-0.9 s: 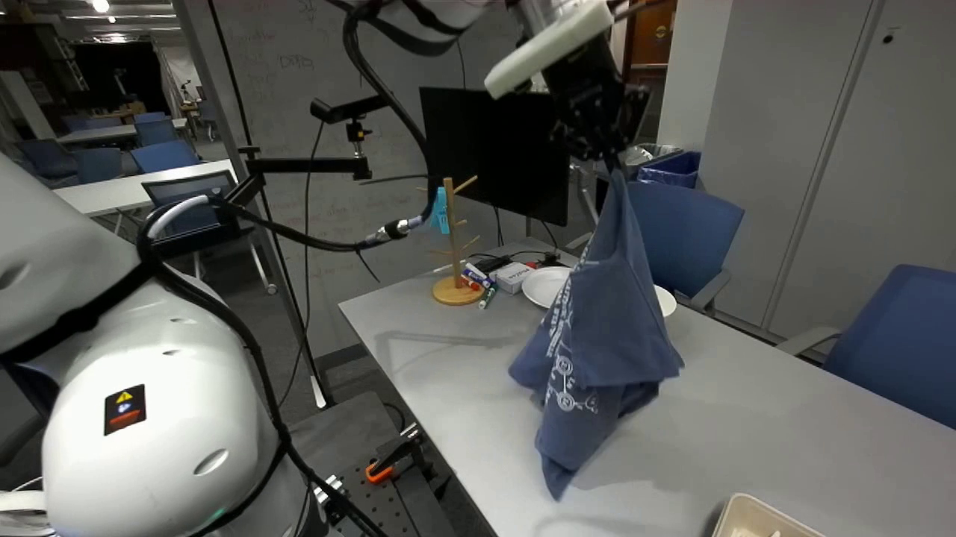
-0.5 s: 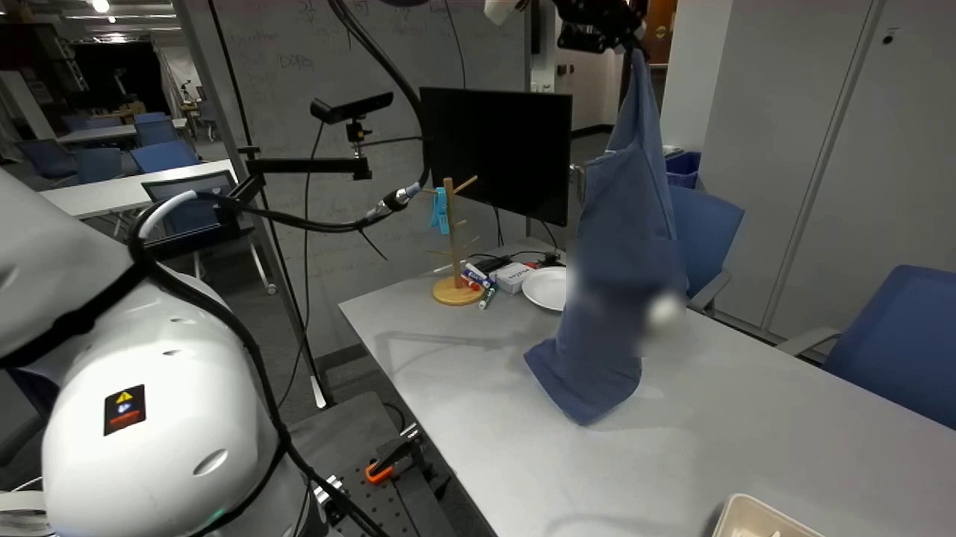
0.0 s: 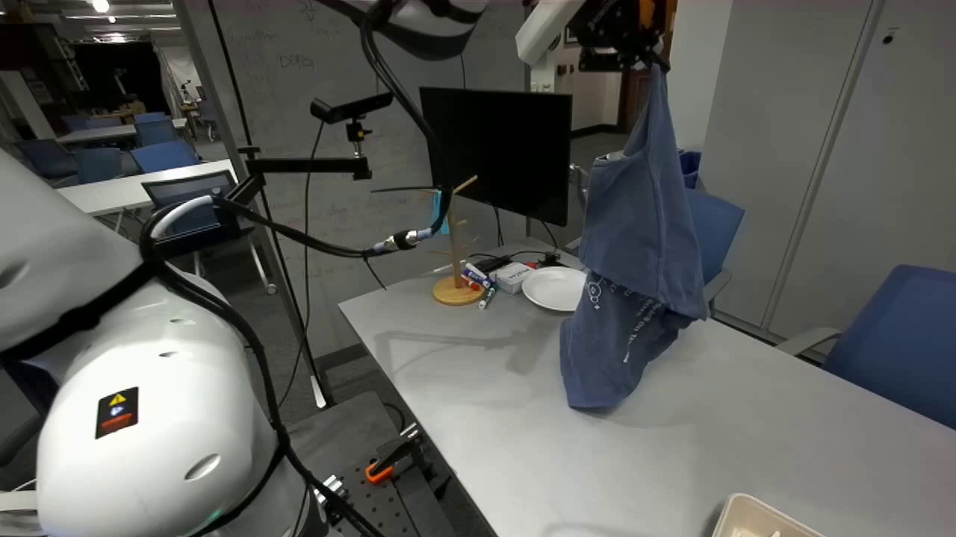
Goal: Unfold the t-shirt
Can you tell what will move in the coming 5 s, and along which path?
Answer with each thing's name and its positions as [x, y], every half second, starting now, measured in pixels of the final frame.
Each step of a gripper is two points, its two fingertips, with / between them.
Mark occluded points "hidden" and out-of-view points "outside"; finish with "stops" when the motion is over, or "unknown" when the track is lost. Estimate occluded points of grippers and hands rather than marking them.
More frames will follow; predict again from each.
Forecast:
blue t-shirt: [635, 263] [692, 263] [671, 311] [641, 344] [608, 365] [576, 387] [559, 392] [552, 395] [545, 397] stops
gripper: [668, 67]/[667, 69] [743, 53]/[742, 55] [719, 97]/[717, 99] [630, 295]/[629, 295] [546, 396]/[545, 396] [476, 392]/[474, 392] [470, 394]/[453, 391] [490, 392]/[448, 383] [490, 375]/[446, 365] [508, 338]/[465, 333] [556, 296]/[511, 290]

